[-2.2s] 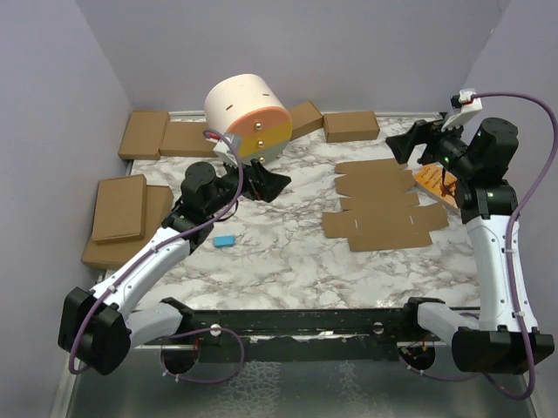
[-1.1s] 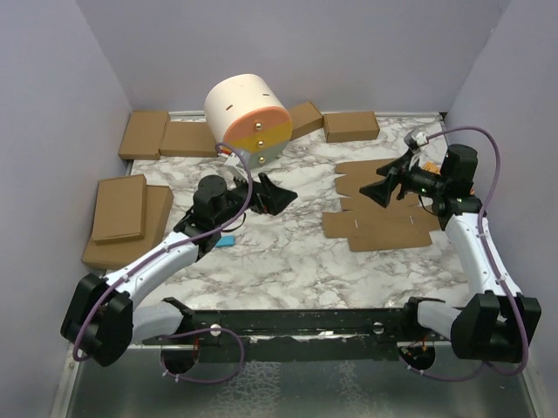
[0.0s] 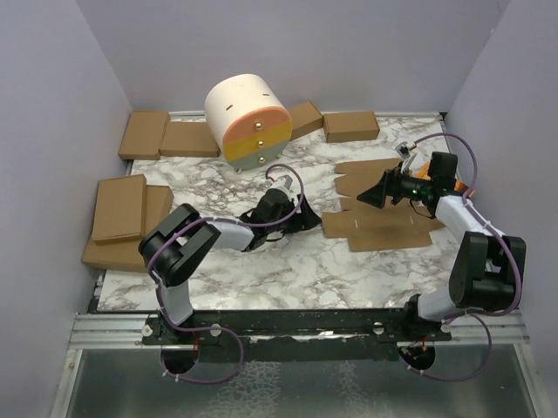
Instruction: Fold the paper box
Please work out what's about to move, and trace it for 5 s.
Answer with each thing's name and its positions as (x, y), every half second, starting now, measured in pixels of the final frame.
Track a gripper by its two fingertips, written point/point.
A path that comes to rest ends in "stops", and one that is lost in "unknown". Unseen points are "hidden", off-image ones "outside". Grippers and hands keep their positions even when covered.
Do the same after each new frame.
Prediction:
flat brown cardboard box blank: (382, 208) (382, 208) (382, 208) (382, 208) (382, 208) (382, 208) (376, 212) (356, 215) (340, 217) stops
robot's left gripper: (303, 223)/(320, 220) (305, 221)/(322, 218) (306, 220)/(323, 218) (306, 221)/(324, 218) (307, 220)/(324, 217) (317, 221)/(327, 217) (329, 218)/(329, 218) (301, 211)/(301, 211) (283, 208)/(283, 208) stops
robot's right gripper: (359, 196)/(371, 189) (359, 195)/(371, 188) (359, 195)/(371, 188) (359, 195)/(371, 188) (359, 193)/(372, 186) (359, 193)/(372, 186) (359, 193)/(372, 185) (360, 193)/(369, 180) (383, 179)/(395, 166) (382, 183)/(396, 175) (373, 191)/(381, 186)

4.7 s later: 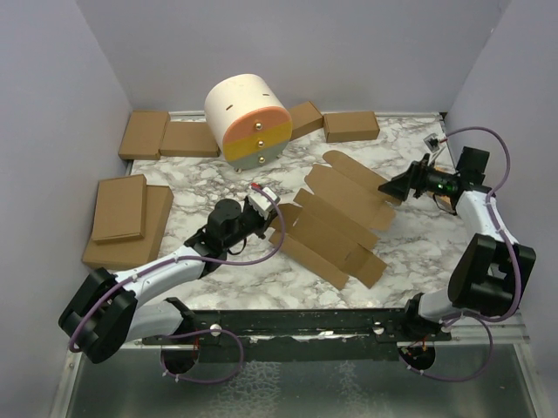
flat brown cardboard box blank: (337, 219) (335, 216) (334, 213) (340, 197) (353, 168) (356, 157) (355, 157) (350, 161) (339, 171) stops
robot's left gripper: (279, 211)/(279, 211) (280, 211)/(280, 211) (279, 210)/(279, 210) (254, 195)/(270, 202) (261, 200)/(273, 203) (278, 198)/(287, 203) (265, 171)/(279, 187) (296, 132)/(305, 153) (324, 152)/(324, 152) (317, 153)/(317, 153) (317, 153)/(317, 153)
robot's right gripper: (380, 186)/(392, 180) (371, 192)/(377, 187) (373, 191)/(373, 191) (387, 180)/(387, 180) (398, 155)/(398, 154) (402, 145)/(402, 145) (408, 137)/(408, 135) (396, 149)/(396, 148) (384, 157)/(384, 155) (383, 164)/(386, 149) (382, 162)/(385, 150)

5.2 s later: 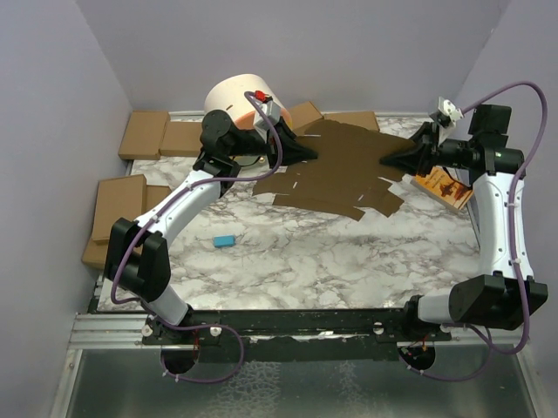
flat brown cardboard box blank: (339, 168) (339, 165) (342, 150) (344, 141) (344, 137) (344, 140) (344, 141) (346, 141) stops
robot's left gripper: (317, 153)/(317, 153) (280, 138)/(284, 148) (234, 165)/(241, 169) (255, 165)/(258, 171) (269, 176)/(270, 184) (269, 177)/(270, 188) (274, 182)/(274, 198) (282, 187)/(281, 203) (289, 187)/(288, 198) (293, 188)/(293, 191) (294, 190)/(293, 190)
robot's right gripper: (381, 159)/(381, 155) (380, 158)/(380, 157) (386, 141)/(386, 139) (393, 128)/(393, 126) stops

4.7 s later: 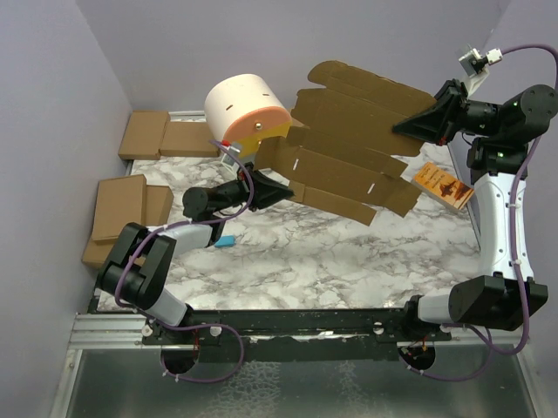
flat brown cardboard box blank: (350, 140) (348, 139) (348, 104) (351, 109) (352, 112) (348, 113) (345, 114) stops
robot's left gripper: (293, 190)/(293, 190) (281, 182)/(281, 189) (268, 189)/(273, 196) (310, 212)/(322, 229) (321, 192)/(339, 205) (318, 181)/(336, 190) (313, 176)/(329, 183) (311, 174)/(325, 179) (313, 175)/(324, 180) (313, 177)/(323, 180) (312, 176)/(319, 176)
robot's right gripper: (393, 125)/(392, 124) (393, 124)/(393, 123) (399, 87)/(400, 87) (395, 101)/(395, 102) (393, 103)/(393, 104) (392, 103)/(392, 104) (392, 104)/(392, 105) (392, 105)/(391, 106) (391, 106)/(391, 107) stops

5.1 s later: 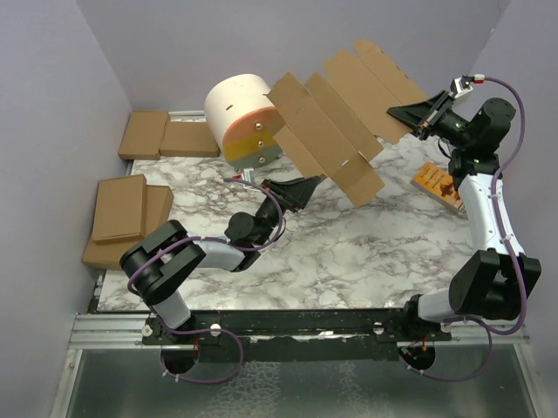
flat brown cardboard box blank: (344, 118) (344, 118) (345, 118) (350, 118) (349, 119) (349, 121) (348, 131) (346, 158) (340, 183) (337, 195) (337, 199)
robot's left gripper: (312, 175)/(318, 176) (312, 175)/(316, 175) (312, 177)/(316, 176) (319, 175)/(322, 174) (318, 177)/(319, 177) (308, 183)/(313, 182) (245, 165)/(256, 170) (241, 149)/(247, 155) (255, 162)/(259, 169) (277, 177)/(280, 187) (287, 191)/(288, 203)
robot's right gripper: (390, 109)/(390, 110) (390, 110)/(390, 111) (390, 109)/(390, 110) (390, 110)/(390, 111) (391, 110)/(390, 110) (391, 110)/(390, 111) (389, 119)/(389, 119) (384, 154)/(384, 153) (380, 175)/(380, 173) (374, 188)/(374, 186) (373, 190)/(373, 188)

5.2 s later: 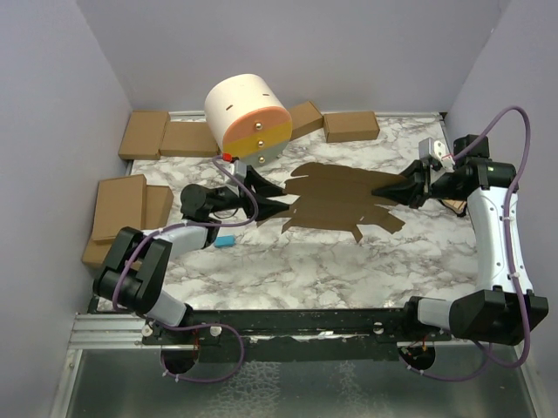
flat brown cardboard box blank: (337, 199) (337, 198) (338, 196) (337, 199) (336, 199) (334, 196) (326, 184) (317, 179) (320, 185) stops
robot's left gripper: (289, 192)/(289, 205) (299, 187)/(301, 201) (307, 196)/(307, 196) (267, 174)/(273, 194) (283, 157)/(288, 187) (304, 170)/(304, 170) (282, 159)/(282, 159) (275, 162)/(275, 162) stops
robot's right gripper: (373, 190)/(373, 188) (371, 191)/(371, 189) (371, 191)/(371, 189) (370, 188)/(371, 186) (370, 187)/(370, 185) (370, 186)/(370, 185) (376, 191)/(378, 165) (386, 168)/(387, 164) (372, 175)/(372, 172) (365, 185)/(365, 176) (365, 191)/(365, 176)

